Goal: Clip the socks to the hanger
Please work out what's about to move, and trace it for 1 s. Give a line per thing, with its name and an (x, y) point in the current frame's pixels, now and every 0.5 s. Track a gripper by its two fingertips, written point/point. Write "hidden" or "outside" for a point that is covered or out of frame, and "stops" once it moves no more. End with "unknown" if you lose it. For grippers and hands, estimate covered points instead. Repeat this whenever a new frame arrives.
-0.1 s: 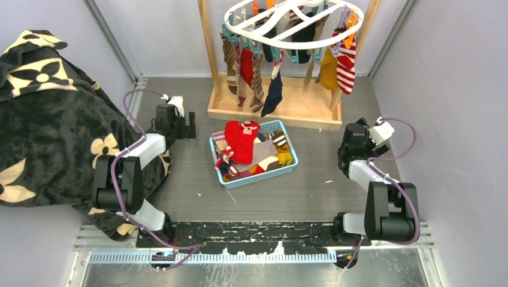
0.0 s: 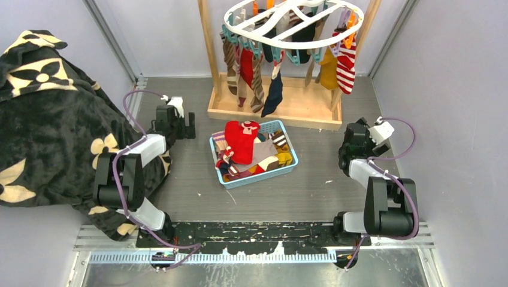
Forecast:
robot's left gripper: (171, 131)/(192, 131) (170, 136)/(191, 136) (166, 145)/(187, 144)
robot's right gripper: (360, 131)/(375, 148) (349, 142)/(366, 156) (331, 142)/(351, 150)

